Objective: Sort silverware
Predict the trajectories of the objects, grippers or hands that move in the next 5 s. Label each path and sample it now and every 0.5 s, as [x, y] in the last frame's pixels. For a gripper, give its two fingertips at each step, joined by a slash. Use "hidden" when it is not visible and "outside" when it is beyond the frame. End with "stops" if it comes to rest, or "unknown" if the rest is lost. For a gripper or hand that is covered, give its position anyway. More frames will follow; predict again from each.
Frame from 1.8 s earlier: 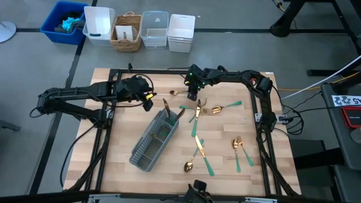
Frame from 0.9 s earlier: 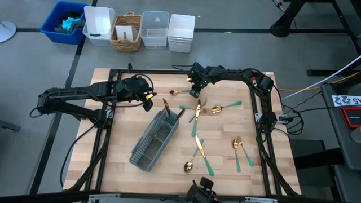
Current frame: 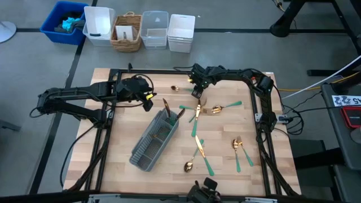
small gold spoon with green handle: [185, 89] [191, 90] [194, 92] [194, 91] [193, 90] [193, 90] [191, 83] [186, 70] [178, 71] [170, 72] [164, 73]
robot's left gripper: [154, 89]/[157, 93] [154, 89]/[157, 93] [154, 89]/[157, 93] [154, 90]/[157, 93] [154, 90]/[157, 93] [154, 90]/[157, 94] [145, 88]/[147, 92] [141, 99]/[143, 103] [143, 97]/[145, 101] [150, 91]/[151, 95] [146, 81]/[148, 85]
robot's right gripper: [197, 90]/[199, 86] [203, 92]/[205, 89] [206, 90]/[208, 86] [190, 95]/[191, 91] [192, 92]/[192, 90] [193, 93]/[193, 93] [190, 86]/[190, 86] [185, 68]/[185, 67] [166, 77]/[166, 77] [161, 74]/[161, 74] [163, 73]/[163, 73]

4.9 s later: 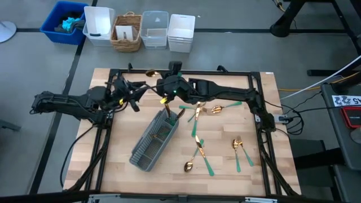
small gold spoon with green handle: [164, 73] [163, 73] [163, 73] [163, 73] [159, 80] [149, 98] [140, 115] [143, 124] [149, 131] [155, 139] [156, 141]
robot's left gripper: [146, 82]/[149, 86] [146, 77]/[148, 80] [147, 70]/[150, 74] [149, 72]/[149, 72] [149, 72]/[150, 72] [141, 71]/[141, 71] [130, 102]/[130, 102] [142, 124]/[142, 124] [143, 131]/[143, 131] [152, 136]/[151, 137] [152, 137]/[151, 139]
robot's right gripper: [163, 73]/[163, 73] [162, 74]/[162, 73] [161, 74]/[161, 74] [160, 75]/[160, 75] [160, 76]/[160, 74] [170, 74]/[171, 69] [198, 73]/[200, 69] [206, 86]/[207, 82] [208, 93]/[208, 89] [201, 114]/[201, 110] [203, 125]/[204, 122]

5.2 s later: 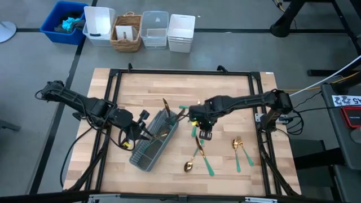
gold knife with green handle: [204, 156] [204, 156] [204, 156] [204, 156] [204, 156] [204, 155] [205, 155] [205, 153] [205, 149] [203, 143] [192, 132]
robot's left gripper: [153, 136]/[151, 139] [153, 136]/[151, 139] [155, 136]/[152, 139] [155, 136]/[152, 139] [155, 136]/[152, 139] [155, 136]/[152, 139] [155, 136]/[152, 139] [155, 136]/[152, 139] [154, 134]/[152, 138] [151, 127]/[150, 131] [152, 123]/[151, 128]
robot's right gripper: [204, 129]/[204, 125] [202, 135]/[204, 132] [199, 149]/[201, 147] [201, 152]/[204, 149] [201, 153]/[204, 151] [203, 155]/[205, 153] [203, 154]/[204, 153] [203, 152]/[204, 151] [205, 151]/[206, 150] [202, 142]/[204, 141] [191, 129]/[192, 128]

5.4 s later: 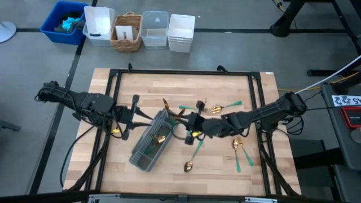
gold knife with green handle: [183, 122] [173, 118] [170, 118] [175, 116] stops
robot's left gripper: [153, 120]/[152, 124] [154, 118]/[153, 123] [154, 118]/[153, 123] [155, 118]/[153, 123] [175, 124]/[174, 128] [196, 134]/[196, 139] [200, 147]/[199, 151] [202, 157]/[202, 160] [201, 155]/[201, 159] [196, 154]/[197, 158] [192, 155]/[193, 158]
robot's right gripper: [177, 118]/[178, 116] [164, 114]/[164, 112] [162, 116]/[162, 116] [169, 115]/[169, 114] [199, 119]/[199, 119] [218, 119]/[218, 118] [233, 112]/[233, 111] [243, 106]/[243, 105] [243, 105]/[243, 105] [242, 107]/[242, 107] [243, 108]/[243, 108]

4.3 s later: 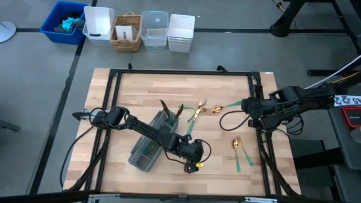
large gold spoon with green handle: [194, 156] [195, 157] [196, 158] [199, 156] [199, 152] [187, 141] [184, 138] stops
robot's left gripper: [197, 153]/[198, 157] [193, 156]/[194, 159] [190, 154]/[191, 157] [192, 156]/[192, 156] [195, 152]/[195, 152] [178, 139]/[178, 140] [176, 135]/[176, 135] [176, 132]/[176, 132] [176, 133]/[176, 133] [178, 134]/[178, 134] [185, 136]/[185, 136]
robot's right gripper: [242, 106]/[242, 106] [243, 108]/[243, 108] [242, 109]/[242, 108] [245, 107]/[245, 106] [252, 102]/[252, 101] [249, 106]/[249, 106] [245, 107]/[245, 106] [228, 124]/[228, 123] [211, 136]/[210, 134] [201, 143]/[199, 135] [196, 146]/[194, 138]

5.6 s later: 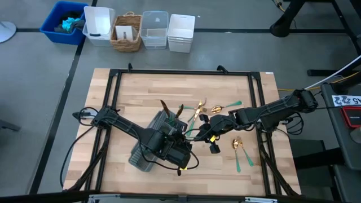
large gold spoon with green handle: [183, 137] [183, 136] [183, 130] [188, 121] [196, 116] [207, 120] [225, 112] [233, 110] [225, 114] [218, 114] [218, 112]
robot's left gripper: [185, 136]/[185, 136] [185, 135]/[185, 137] [184, 137]/[184, 141] [169, 133]/[170, 136] [164, 123]/[166, 126] [181, 113]/[182, 114] [211, 114]/[211, 116] [221, 102]/[223, 111] [223, 105]/[225, 116] [224, 110]/[224, 111] [220, 106]/[220, 106]
robot's right gripper: [195, 143]/[195, 141] [194, 139]/[194, 139] [193, 132]/[193, 132] [191, 125]/[191, 125] [196, 115]/[196, 115] [204, 117]/[204, 117] [225, 107]/[225, 107] [226, 107]/[226, 107] [220, 111]/[220, 111] [217, 111]/[217, 111] [215, 112]/[215, 106]

